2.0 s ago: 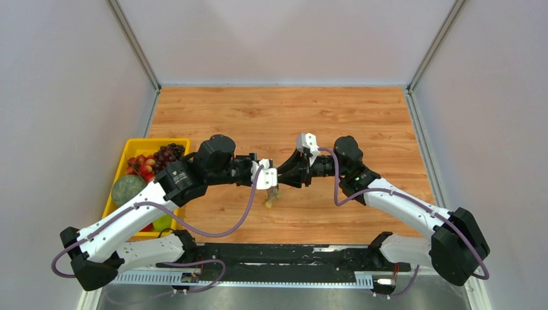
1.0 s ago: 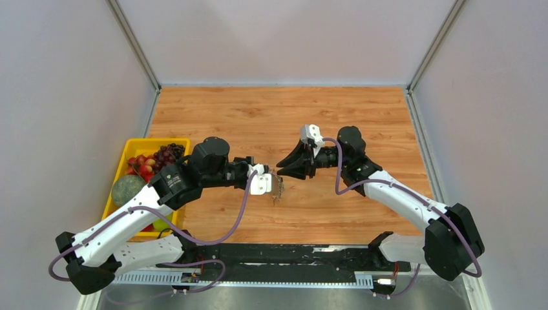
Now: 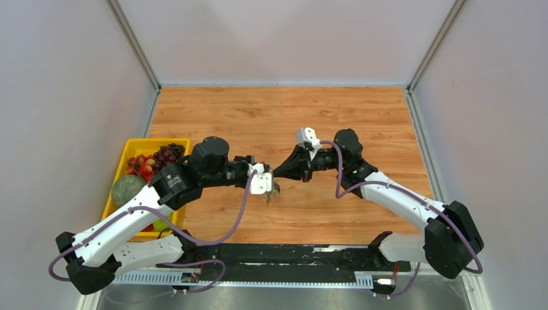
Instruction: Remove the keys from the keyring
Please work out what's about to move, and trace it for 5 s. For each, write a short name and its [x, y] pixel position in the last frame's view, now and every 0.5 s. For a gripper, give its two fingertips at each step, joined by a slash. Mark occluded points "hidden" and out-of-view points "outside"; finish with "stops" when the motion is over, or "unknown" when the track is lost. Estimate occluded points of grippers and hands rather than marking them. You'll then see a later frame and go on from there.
robot's right gripper: [272, 173]/[272, 173] [273, 173]/[273, 173] [270, 176]/[270, 176] [267, 175]/[267, 175] [272, 172]/[272, 172] [279, 174]/[279, 174] [279, 174]/[279, 174] [277, 182]/[278, 173] [274, 170]/[275, 160] [273, 175]/[272, 167] [272, 172]/[272, 172]

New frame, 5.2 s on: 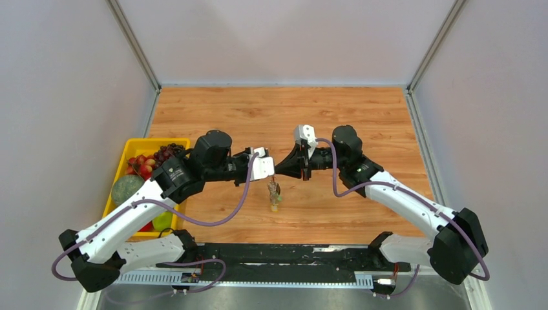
metal keyring holder with red handle and tagged keys: [274, 188] [277, 182] [273, 189] [274, 191] [273, 187] [274, 185] [272, 183] [266, 186] [268, 191] [270, 185] [280, 176]
key with green tag: [278, 199] [279, 191] [277, 200] hidden [276, 195] [278, 197] [277, 199] [271, 200] [279, 203] [283, 198] [286, 189]
robot's right gripper: [273, 169]/[273, 169] [281, 164]/[281, 164] [283, 167]/[286, 155] [280, 177]/[279, 165] [275, 182]/[274, 173] [273, 177]/[273, 177] [276, 173]/[276, 173] [277, 177]/[276, 167] [269, 177]/[269, 176] [270, 175]/[270, 175] [281, 161]/[281, 161]

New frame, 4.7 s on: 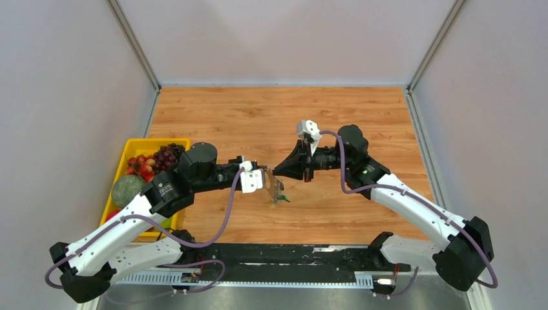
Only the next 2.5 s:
metal keyring holder with red handle and tagged keys: [274, 184] [285, 170] [295, 162] [309, 163] [306, 157] [300, 150]
key with green tag: [283, 198] [288, 182] [288, 172] hidden hidden [278, 152]
robot's left gripper: [266, 169]/[266, 169] [266, 171]/[266, 171] [261, 159]/[261, 159] [252, 147]/[258, 150] [241, 142]/[261, 152] [222, 150]/[244, 148]
robot's right gripper: [273, 170]/[273, 170] [282, 158]/[282, 158] [304, 144]/[304, 144] [313, 146]/[313, 146] [304, 137]/[308, 137] [306, 125]/[329, 125]

